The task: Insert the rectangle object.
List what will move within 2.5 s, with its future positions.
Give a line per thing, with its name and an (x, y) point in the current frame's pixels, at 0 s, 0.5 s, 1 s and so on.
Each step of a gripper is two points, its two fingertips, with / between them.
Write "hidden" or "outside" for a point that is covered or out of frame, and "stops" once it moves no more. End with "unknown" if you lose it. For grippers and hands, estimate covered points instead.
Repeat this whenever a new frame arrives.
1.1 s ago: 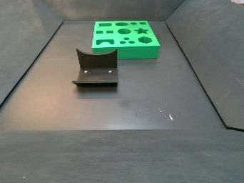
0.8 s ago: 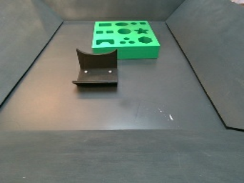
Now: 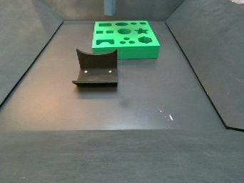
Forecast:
blue rectangular block: (110, 6) (108, 7) (109, 8) (106, 11) (105, 12) (104, 13)
robot gripper: outside outside (113, 1)/(106, 0) (110, 7)/(104, 5) (107, 9)/(103, 6) (106, 10)/(103, 7)

